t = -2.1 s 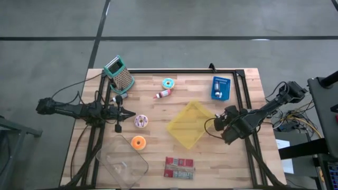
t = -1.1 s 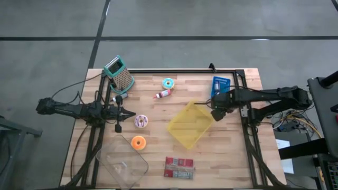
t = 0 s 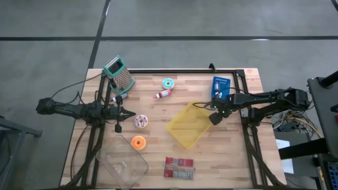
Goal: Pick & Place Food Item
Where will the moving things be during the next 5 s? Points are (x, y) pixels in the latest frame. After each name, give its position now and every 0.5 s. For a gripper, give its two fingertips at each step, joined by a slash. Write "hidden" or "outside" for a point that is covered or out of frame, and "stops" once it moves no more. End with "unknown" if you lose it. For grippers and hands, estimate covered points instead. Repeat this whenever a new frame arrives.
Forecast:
small bottle with white cap: (220, 98) (219, 97) (219, 96) (219, 94) (220, 92) (220, 90) (222, 92) stops
robot's right gripper: (216, 120)/(221, 116) (216, 118)/(219, 116) (215, 117)/(216, 116) (215, 112)/(217, 111) (219, 91)/(222, 91) (221, 87)/(224, 87) (220, 92)/(222, 92) (217, 93)/(223, 93) (214, 87)/(220, 86) (197, 81)/(200, 76) (181, 88)/(182, 82)

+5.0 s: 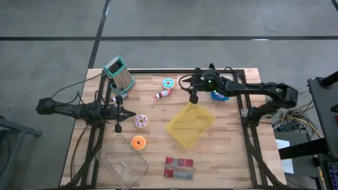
robot's right gripper: (181, 88)/(182, 82) (168, 93)/(168, 87) (162, 96)/(161, 91) (161, 95)/(160, 89) (167, 91)/(166, 86) (169, 95)/(168, 90) (170, 95)/(169, 90) (174, 98)/(174, 93) (170, 97)/(171, 92) (168, 95)/(171, 90) (165, 93)/(168, 89)

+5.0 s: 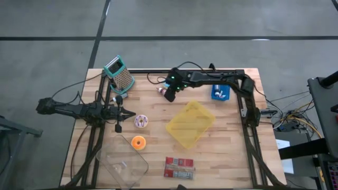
small bottle with pink cap: (164, 92) (164, 92) (164, 92) (164, 92) (167, 92) (167, 91) (166, 91) (165, 90) (171, 89) (191, 88) (205, 86)
robot's right gripper: (165, 93)/(168, 89) (169, 94)/(171, 90) (167, 95)/(171, 92) (167, 95)/(171, 92) (169, 98)/(172, 94) (168, 98)/(172, 95) (169, 97)/(172, 94) (167, 95)/(170, 92) (172, 95)/(176, 91) (191, 94)/(195, 92) (203, 93)/(208, 91)

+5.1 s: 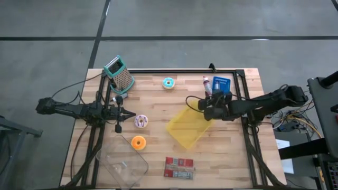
small bottle with pink cap: (208, 86) (218, 86) hidden hidden hidden hidden hidden hidden hidden hidden hidden
robot's right gripper: (205, 92)/(210, 90) (215, 92)/(220, 92) (221, 93)/(225, 94) (220, 94)/(225, 95) (219, 95)/(224, 96) (218, 95)/(225, 96) (216, 89)/(223, 90) (201, 84)/(208, 82) (186, 93)/(189, 87) (177, 93)/(178, 86) (178, 90)/(179, 83)

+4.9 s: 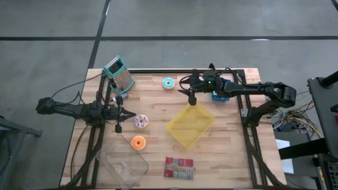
robot's left gripper: (136, 114)/(136, 115) (136, 114)/(136, 115) (136, 114)/(136, 115) (136, 113)/(136, 114) (134, 104)/(134, 104) (131, 99)/(132, 99) (123, 103)/(124, 103) (121, 101)/(124, 101) (117, 104)/(123, 106) (117, 99)/(121, 102) (116, 96)/(120, 99)

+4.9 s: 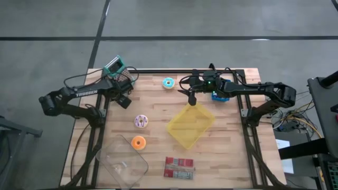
dark bottle with grey label: (120, 97) hidden hidden hidden hidden hidden hidden (161, 86) (165, 93) (167, 99) (167, 99)
robot's left gripper: (116, 95)/(120, 99) (116, 97)/(120, 101) (119, 98)/(122, 101) (120, 99)/(123, 101) (123, 100)/(125, 102) (129, 95)/(131, 97) (144, 91)/(147, 93) (159, 88)/(161, 91) (163, 98)/(164, 102) stops

